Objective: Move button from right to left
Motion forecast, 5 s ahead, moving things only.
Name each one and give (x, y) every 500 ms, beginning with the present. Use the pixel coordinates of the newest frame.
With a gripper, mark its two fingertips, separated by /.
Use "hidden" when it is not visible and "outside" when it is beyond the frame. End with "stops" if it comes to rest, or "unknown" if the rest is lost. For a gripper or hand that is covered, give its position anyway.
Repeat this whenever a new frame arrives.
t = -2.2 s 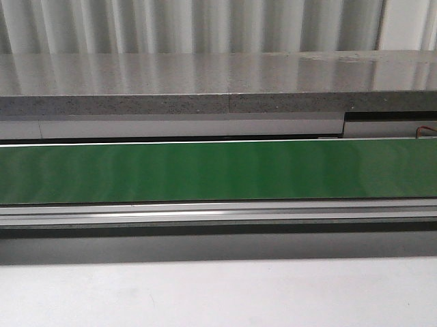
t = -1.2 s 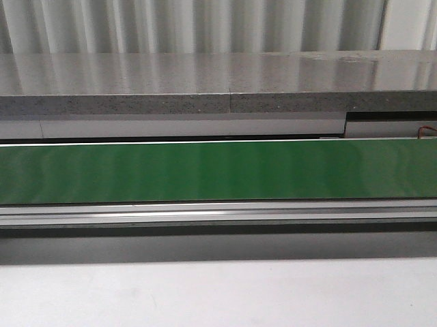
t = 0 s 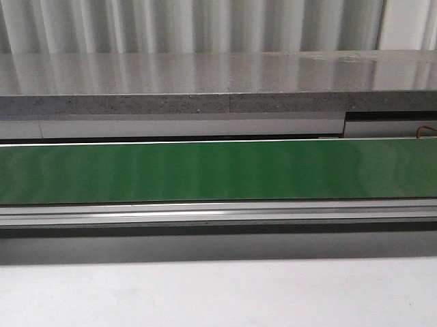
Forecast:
yellow push button with blue base: hidden hidden hidden hidden hidden hidden (436, 141) (415, 146) (393, 151) (368, 152) (342, 153)

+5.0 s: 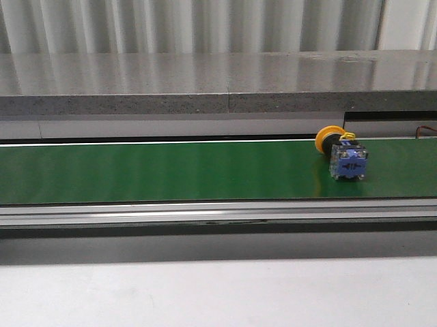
yellow push button with blue base: (342, 153) (315, 153) (288, 154) (262, 154) (236, 155) (210, 155) (183, 155) (156, 156) (112, 121) hidden hidden
robot's left gripper: outside outside outside outside outside (9, 116)/(75, 96) (127, 143)/(187, 141) (139, 172)/(196, 175) (128, 174)/(148, 176) outside outside

